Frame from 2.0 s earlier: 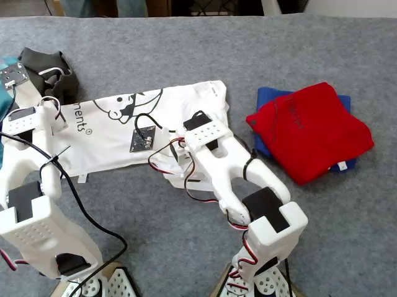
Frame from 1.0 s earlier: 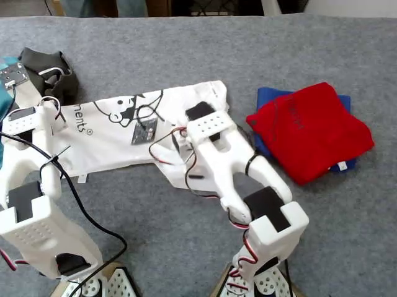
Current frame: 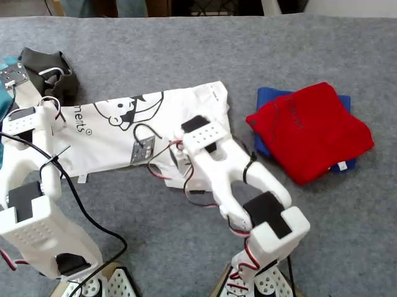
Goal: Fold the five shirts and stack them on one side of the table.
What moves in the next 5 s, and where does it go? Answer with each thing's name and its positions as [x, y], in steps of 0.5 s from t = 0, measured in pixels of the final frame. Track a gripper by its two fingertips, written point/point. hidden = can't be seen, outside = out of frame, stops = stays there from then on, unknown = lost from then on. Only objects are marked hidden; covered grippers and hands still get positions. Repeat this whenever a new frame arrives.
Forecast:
right gripper: [205, 192]/[202, 175] [205, 196]/[202, 182] [203, 189]/[202, 176] [204, 168]/[203, 152] [207, 170]/[204, 149] [205, 184]/[202, 165] [201, 192]/[198, 176] [200, 192]/[198, 176] [198, 194]/[196, 178] [196, 191]/[196, 174] [192, 188]/[195, 172]

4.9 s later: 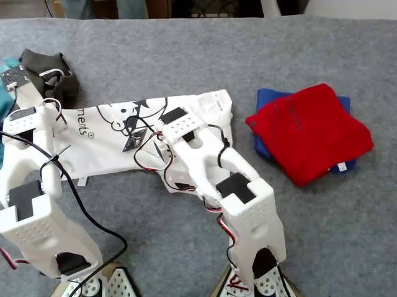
white printed T-shirt: [143, 140] [143, 141] [139, 133] [137, 131] [135, 130] stops
right gripper: [192, 188]/[195, 171] [194, 189]/[197, 173] [197, 152]/[197, 146] [190, 139]/[190, 134] [184, 126]/[184, 121] [181, 113]/[181, 108] [175, 124]/[176, 118] [182, 117]/[185, 108] [203, 114]/[209, 105] [224, 112]/[233, 101] [229, 123]/[237, 113]

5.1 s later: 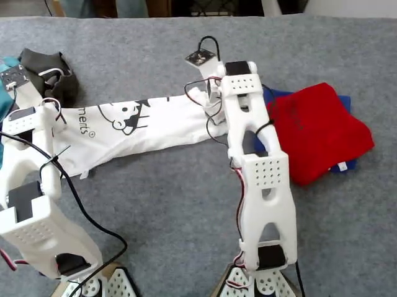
white printed T-shirt: [135, 127] [137, 127] [137, 127] [137, 127] [137, 127] [137, 127] [137, 127] [137, 127] [137, 127] [139, 127] [153, 123]
left gripper: [56, 138]/[61, 135] [53, 135]/[59, 132] [44, 138]/[58, 131] [36, 153]/[60, 140] [35, 157]/[57, 145] [34, 161]/[55, 149] [42, 158]/[63, 148] [41, 156]/[62, 146] [45, 155]/[65, 148] [68, 140]/[75, 138] [109, 117]/[113, 116]
right gripper: [229, 126]/[237, 116] [242, 107]/[252, 98] [250, 91]/[262, 82] [255, 94]/[267, 84] [241, 103]/[252, 93] [228, 111]/[238, 101] [216, 114]/[226, 105] [215, 114]/[225, 104] [215, 114]/[225, 104] [250, 101]/[260, 92] [289, 98]/[301, 91]

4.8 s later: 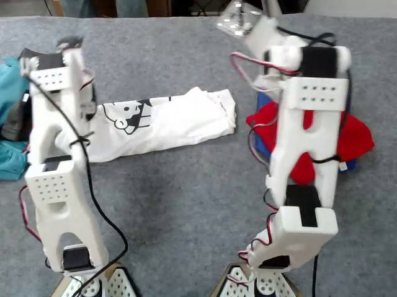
white printed T-shirt: [145, 124] [162, 122] [179, 120] [182, 119] [185, 118] [187, 117] stops
left gripper: [86, 119]/[90, 118] [136, 114]/[140, 113] [186, 108]/[190, 108] [196, 104]/[208, 103] [204, 100]/[223, 97] [189, 101]/[211, 97] [130, 112]/[144, 109] [103, 118]/[113, 115] [97, 113]/[108, 110] [92, 106]/[102, 103] [86, 87]/[97, 84]
right gripper: [280, 100]/[292, 92] [300, 97]/[311, 91] [319, 95]/[331, 90] [321, 95]/[333, 90] [323, 95]/[335, 90] [306, 101]/[319, 95] [252, 119]/[269, 107] [240, 125]/[258, 113] [243, 121]/[257, 111] [240, 121]/[248, 114] [250, 102]/[257, 97]

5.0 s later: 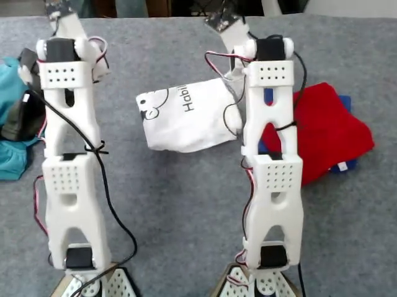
left gripper: [86, 85]/[96, 82] [130, 134]/[138, 133] [151, 155]/[159, 155] [138, 141]/[146, 140] [141, 143]/[148, 142] [146, 143]/[153, 142] [138, 124]/[146, 123] [135, 122]/[142, 121] [120, 111]/[128, 110] [111, 103]/[118, 101] [110, 102]/[117, 100]
right gripper: [251, 100]/[258, 95] [244, 86]/[251, 82] [230, 108]/[236, 105] [232, 108]/[238, 104] [232, 108]/[238, 104] [232, 105]/[239, 101] [242, 92]/[248, 88] [249, 109]/[259, 104] [229, 133]/[245, 129] [208, 142]/[228, 139] [203, 142]/[219, 141]

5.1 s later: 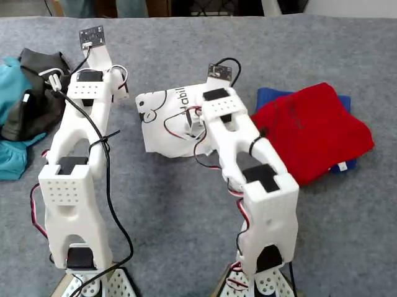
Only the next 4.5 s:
white printed T-shirt: [187, 120] [185, 116] [181, 112] [199, 99] [239, 84] [288, 101] [310, 111] [314, 119] [315, 123] [315, 123]
left gripper: [110, 102]/[117, 100] [110, 102]/[117, 100] [110, 102]/[117, 100] [110, 102]/[117, 100] [110, 102]/[117, 100] [110, 102]/[117, 100] [110, 102]/[117, 100] [110, 103]/[117, 101] [110, 103]/[117, 101] [96, 103]/[105, 101]
right gripper: [203, 141]/[218, 141] [215, 130]/[220, 130] [215, 111]/[220, 111] [230, 94]/[235, 93] [267, 83]/[272, 83] [326, 96]/[331, 97] [349, 104]/[355, 105] [349, 109]/[355, 110] [332, 125]/[350, 127] [347, 113]/[365, 115]

